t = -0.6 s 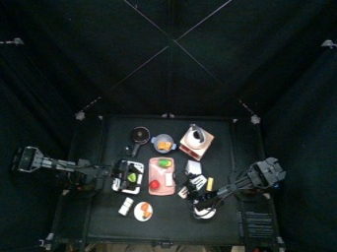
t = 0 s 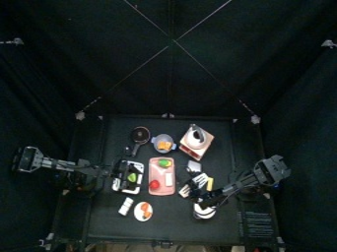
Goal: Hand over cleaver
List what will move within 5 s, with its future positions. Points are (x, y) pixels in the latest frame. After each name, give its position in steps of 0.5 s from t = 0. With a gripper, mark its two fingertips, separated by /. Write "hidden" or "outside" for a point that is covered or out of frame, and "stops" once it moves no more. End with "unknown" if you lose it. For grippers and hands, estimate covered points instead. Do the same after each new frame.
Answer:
toy cleaver with white blade and black handle: (188, 172) (185, 176) (182, 180) (179, 185) (167, 185) (166, 187) (164, 190) (162, 192) (160, 194) stops
robot's left gripper: (142, 173)/(140, 185) (142, 173)/(140, 185) (142, 173)/(140, 185) (142, 173)/(140, 186) (142, 177)/(137, 190) (145, 173)/(142, 185) (150, 178)/(145, 190) (150, 186)/(142, 196) (152, 186)/(145, 195) (150, 188)/(148, 191) (150, 188)/(148, 191)
robot's right gripper: (186, 176)/(191, 172) (187, 178)/(192, 173) (189, 182)/(193, 177) (182, 187)/(186, 181) (175, 195)/(177, 188) (177, 198)/(180, 191) (176, 201)/(178, 194) (172, 202)/(175, 195) (171, 201)/(173, 194) (171, 201)/(173, 194) (168, 204)/(172, 190)

